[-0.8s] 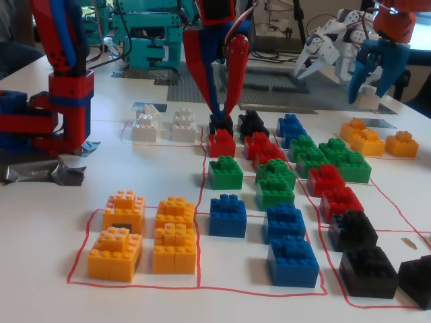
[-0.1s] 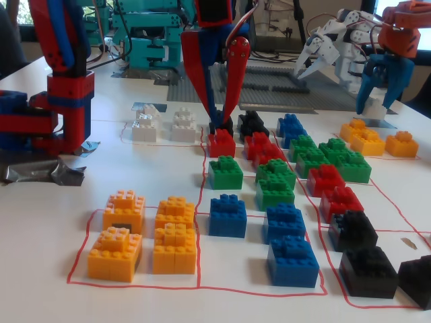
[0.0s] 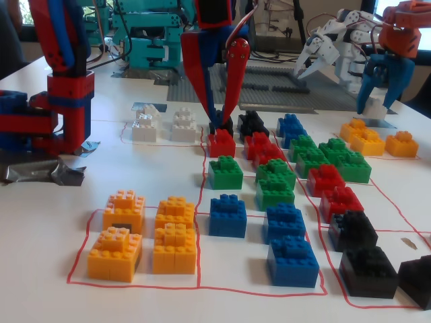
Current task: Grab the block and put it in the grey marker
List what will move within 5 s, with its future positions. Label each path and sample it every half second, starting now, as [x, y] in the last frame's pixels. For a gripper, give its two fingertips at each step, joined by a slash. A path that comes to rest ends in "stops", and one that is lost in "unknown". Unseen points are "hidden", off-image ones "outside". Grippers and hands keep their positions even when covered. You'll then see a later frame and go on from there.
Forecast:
orange block: [115, 254] [115, 254] [115, 254] [115, 254] [115, 254] [114, 254] [110, 254] [159, 194] [222, 119] [240, 64] [200, 59]
left red and blue gripper: [217, 127]/[223, 124] [116, 145]/[160, 148] [40, 169]/[116, 176] [58, 212]/[140, 214] [65, 239]/[140, 247] [88, 243]/[156, 254] [89, 245]/[143, 256] [139, 190]/[186, 193] [202, 120]/[242, 114] [223, 69]/[246, 62] [190, 63]/[191, 65]
right blue gripper: [359, 114]/[386, 108] [353, 111]/[385, 111] [355, 108]/[389, 111] [383, 105]/[400, 105] [376, 113]/[380, 115] [380, 124]/[384, 126] [385, 128]/[391, 131] [387, 126]/[393, 130] [389, 123]/[393, 127] [401, 122]/[406, 125] [416, 128]/[421, 132]

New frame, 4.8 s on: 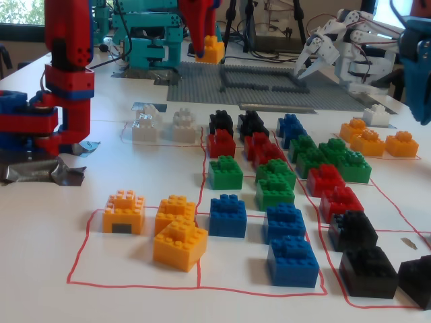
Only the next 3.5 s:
orange block: [210, 50] [184, 71] [158, 92] [147, 100] stops
left red and blue gripper: [199, 55]/[201, 57] [176, 75]/[176, 78] [152, 94]/[150, 98] [144, 90]/[141, 94] [146, 70]/[143, 74] [180, 78]/[181, 79] [223, 93]/[227, 91] [249, 102]/[255, 98]
right blue gripper: [420, 121]/[424, 124] [412, 139]/[415, 143] [404, 156]/[406, 162] [401, 164]/[403, 170] stops

